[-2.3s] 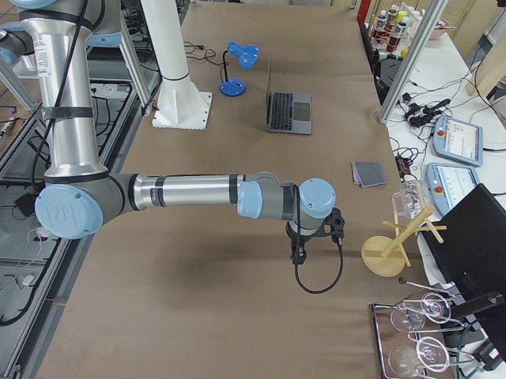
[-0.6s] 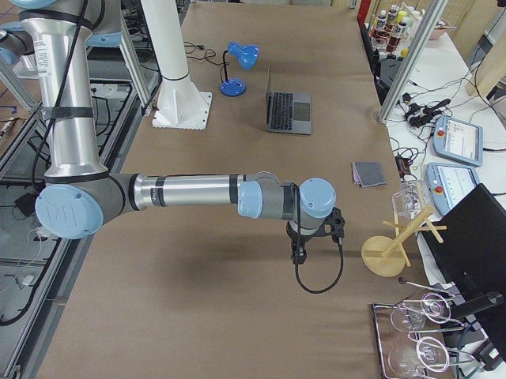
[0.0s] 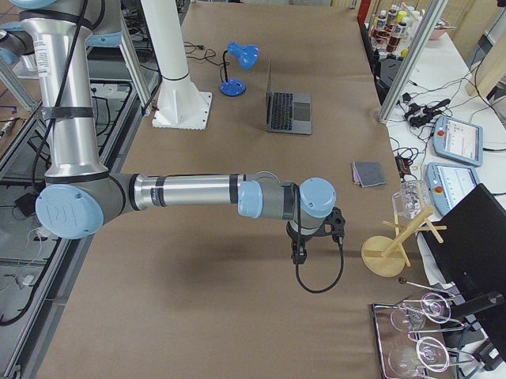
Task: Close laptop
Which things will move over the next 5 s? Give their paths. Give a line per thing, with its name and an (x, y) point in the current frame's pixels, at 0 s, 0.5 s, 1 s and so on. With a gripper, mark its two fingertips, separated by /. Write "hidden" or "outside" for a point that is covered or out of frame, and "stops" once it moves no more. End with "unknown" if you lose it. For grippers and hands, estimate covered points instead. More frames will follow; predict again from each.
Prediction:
robot's left gripper: outside outside outside (301, 11)/(301, 16) (297, 31)/(299, 34) (286, 47)/(286, 48) (274, 56)/(274, 56) (265, 60)/(265, 60) (260, 59)/(260, 59) stops
robot's right gripper: (292, 228)/(294, 256) (292, 228)/(294, 256) (300, 219)/(303, 246) (310, 186)/(315, 211) (307, 154)/(309, 177) (288, 133)/(287, 148) (264, 129)/(264, 129) (248, 115)/(248, 115) (245, 104)/(245, 104) (248, 99)/(248, 99) (253, 96)/(253, 96)

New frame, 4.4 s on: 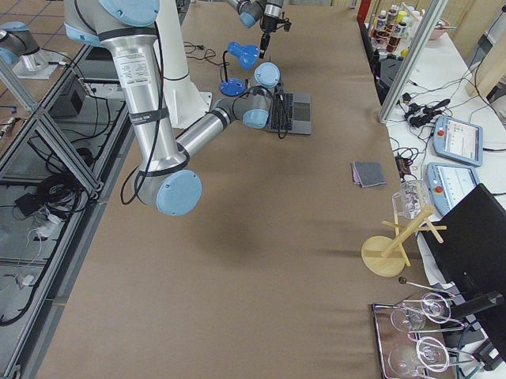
robot's left gripper: (260, 59)/(260, 59) (260, 61)/(260, 61) (260, 64)/(260, 64) (261, 66)/(261, 66) (270, 71)/(270, 71) (287, 73)/(287, 73) (295, 77)/(295, 77) (304, 85)/(304, 85) (308, 92)/(308, 92) (307, 96)/(307, 96) (311, 90)/(311, 90)
robot's right gripper: (247, 100)/(247, 100) (252, 97)/(252, 97) (256, 96)/(256, 96) (264, 96)/(264, 96) (274, 97)/(274, 97) (289, 99)/(289, 99) (302, 104)/(302, 104) (306, 109)/(306, 109) (308, 113)/(308, 113) (308, 116)/(308, 116) (317, 105)/(317, 105)

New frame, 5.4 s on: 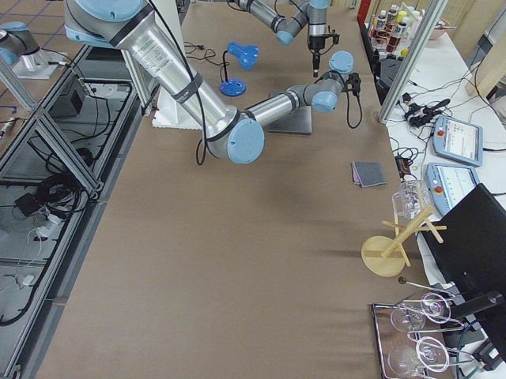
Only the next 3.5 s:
robot's left gripper: (316, 73)/(316, 74) (323, 31)/(325, 34) outside outside outside stops
robot's right gripper: (327, 105)/(327, 106) (340, 123)/(341, 137) (336, 170)/(345, 189) (309, 210)/(316, 234) (287, 227)/(289, 255) stops

